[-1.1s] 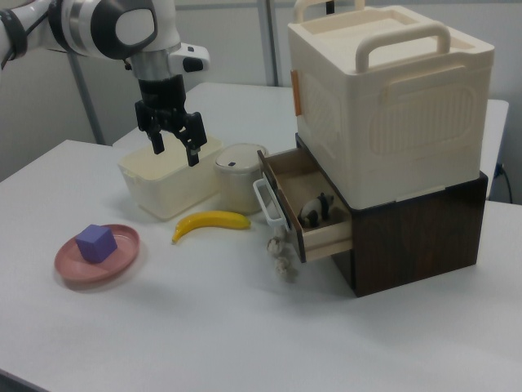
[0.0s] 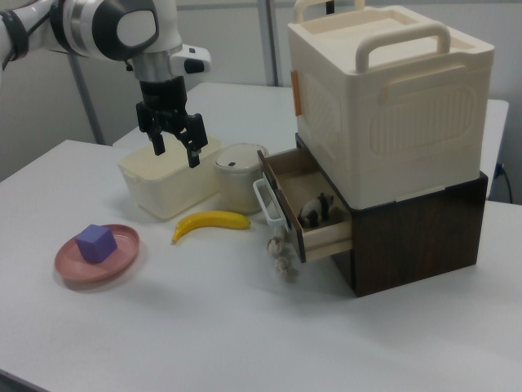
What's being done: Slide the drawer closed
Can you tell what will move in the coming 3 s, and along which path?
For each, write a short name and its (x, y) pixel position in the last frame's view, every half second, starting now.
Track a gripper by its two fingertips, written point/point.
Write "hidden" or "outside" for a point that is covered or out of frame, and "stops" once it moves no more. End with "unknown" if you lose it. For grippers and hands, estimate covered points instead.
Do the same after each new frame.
wooden drawer with white handle: (303, 203) (303, 203) (303, 203) (304, 202) (311, 201) (319, 202) (327, 204)
gripper: (196, 166)/(164, 155) (191, 171)/(166, 161) (180, 186)/(180, 186) (220, 208)/(220, 208) (265, 211)/(265, 211) (301, 203)/(301, 203) (300, 202)/(300, 202)

